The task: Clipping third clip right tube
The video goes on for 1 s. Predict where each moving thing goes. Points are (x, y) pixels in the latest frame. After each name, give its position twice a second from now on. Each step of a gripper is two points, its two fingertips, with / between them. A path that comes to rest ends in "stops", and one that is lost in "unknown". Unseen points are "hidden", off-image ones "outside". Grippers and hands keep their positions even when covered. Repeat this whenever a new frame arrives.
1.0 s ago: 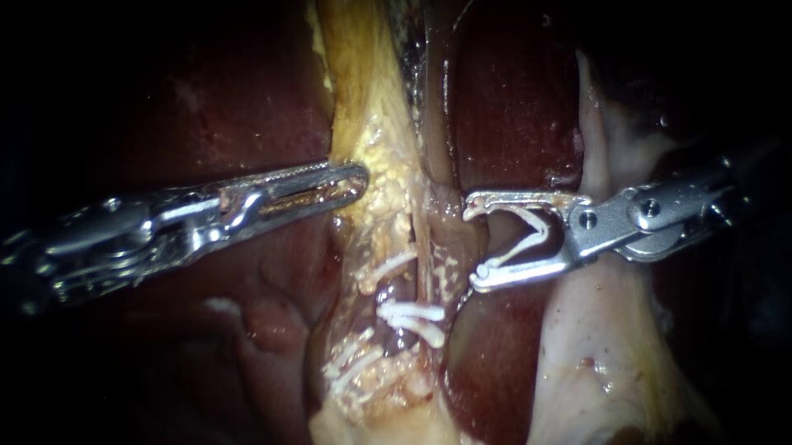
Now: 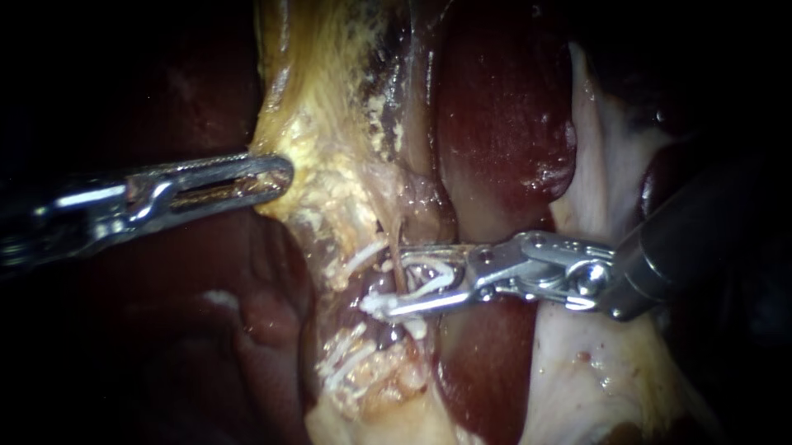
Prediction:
white surgical clip: (417, 281) (396, 303) (387, 265)
right gripper: (379, 255)/(381, 314) (359, 281)/(369, 333) (344, 241)/(350, 286)

